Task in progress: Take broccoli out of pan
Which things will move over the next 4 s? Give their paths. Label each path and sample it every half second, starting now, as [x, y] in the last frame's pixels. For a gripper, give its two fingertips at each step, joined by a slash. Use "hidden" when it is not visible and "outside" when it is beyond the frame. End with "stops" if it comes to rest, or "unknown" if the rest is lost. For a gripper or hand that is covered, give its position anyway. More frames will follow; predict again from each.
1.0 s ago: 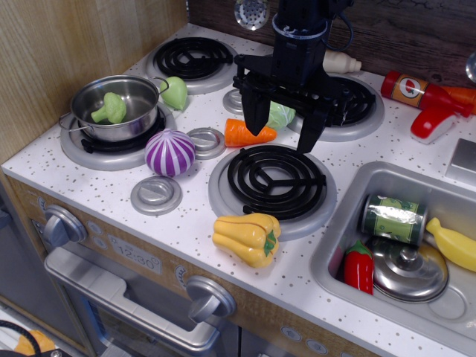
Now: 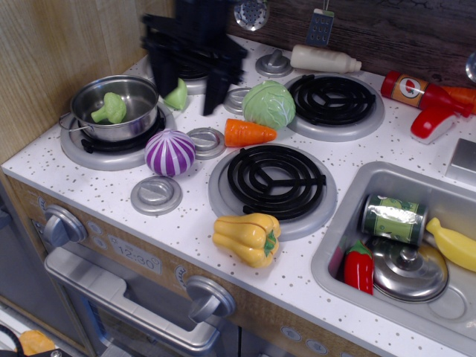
green toy broccoli: [111, 109] [111, 109] [111, 109] [111, 109] [110, 110] [111, 104] [117, 83] [184, 77] [239, 119]
black robot gripper: [164, 95]/[208, 114] [110, 72]/[147, 90] [100, 81]/[132, 100] [97, 101]/[128, 118] [100, 110]/[125, 123] [103, 104]/[127, 118] [108, 86]/[135, 103] [171, 81]/[202, 99] [225, 126]/[258, 141]

